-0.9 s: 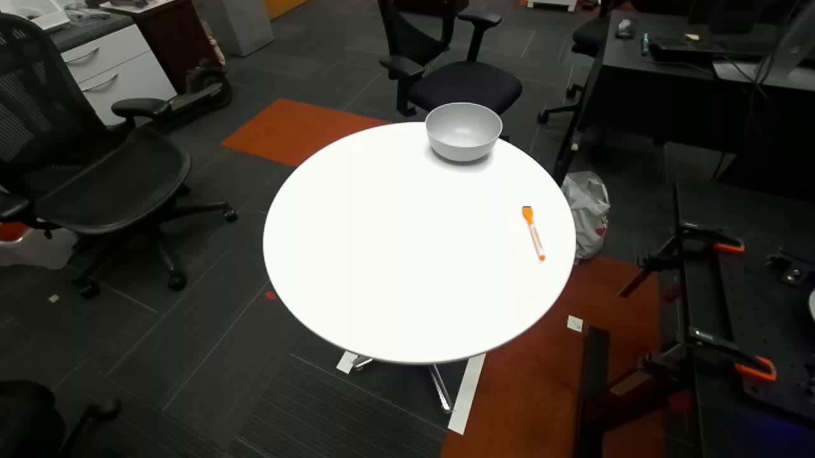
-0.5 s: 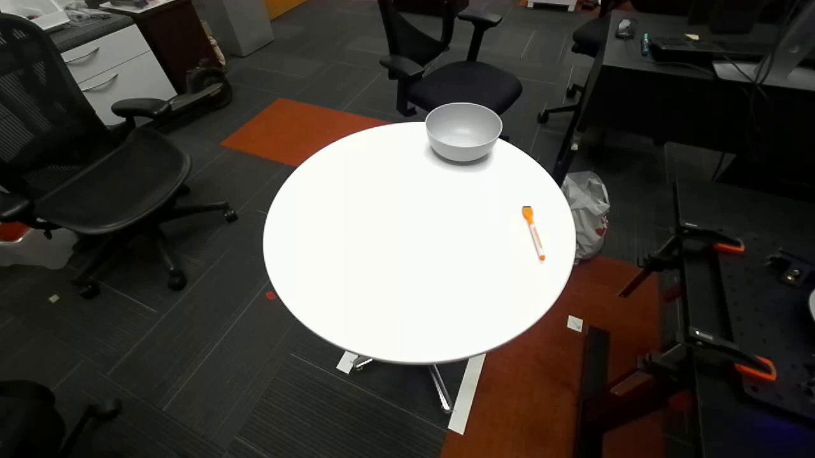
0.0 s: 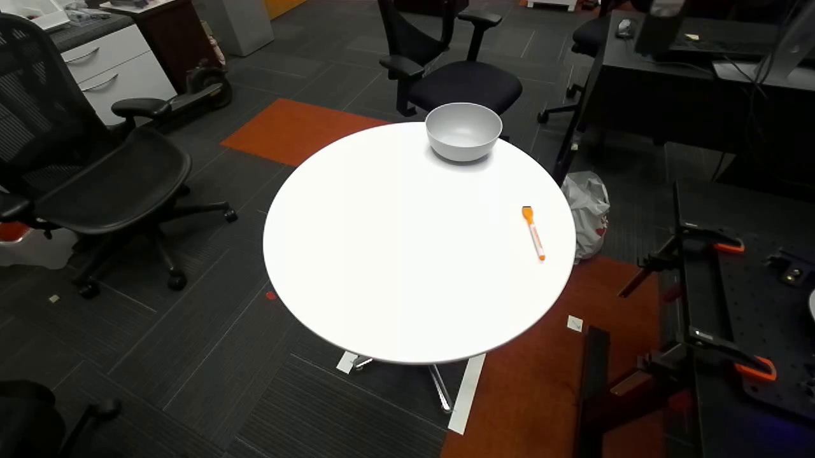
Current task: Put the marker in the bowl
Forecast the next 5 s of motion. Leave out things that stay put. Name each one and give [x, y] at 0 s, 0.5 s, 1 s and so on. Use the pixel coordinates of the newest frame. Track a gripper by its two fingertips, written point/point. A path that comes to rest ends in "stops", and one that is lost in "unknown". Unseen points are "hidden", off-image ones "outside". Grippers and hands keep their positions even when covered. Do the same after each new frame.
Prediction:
orange marker: [534, 233] [534, 233] [534, 233] [534, 233] [534, 233] [534, 233] [534, 233] [533, 232] [520, 226] [499, 209] [446, 179]
gripper: [655, 40]/[647, 51] [594, 121]/[547, 135] [580, 171]/[523, 174] [568, 200]/[512, 193] [574, 216]/[519, 207] [566, 215]/[514, 207] [553, 224]/[503, 218] [547, 232]/[505, 227] [526, 229]/[512, 227] [503, 209]/[497, 208] [449, 180]/[443, 182]

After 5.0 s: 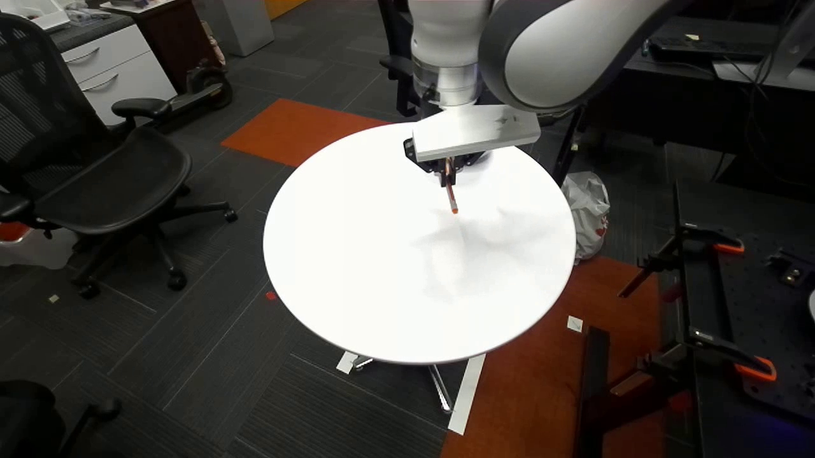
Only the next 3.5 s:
orange marker: [446, 179] [404, 210] [367, 246] [344, 249] [343, 264] [357, 286] stops
gripper: [449, 180]/[443, 182] [406, 207]/[400, 209] [371, 244]/[366, 248] [346, 250]/[341, 254] [342, 261]/[337, 265] [355, 267]/[344, 275] [368, 242]/[337, 267] [390, 210]/[351, 237]

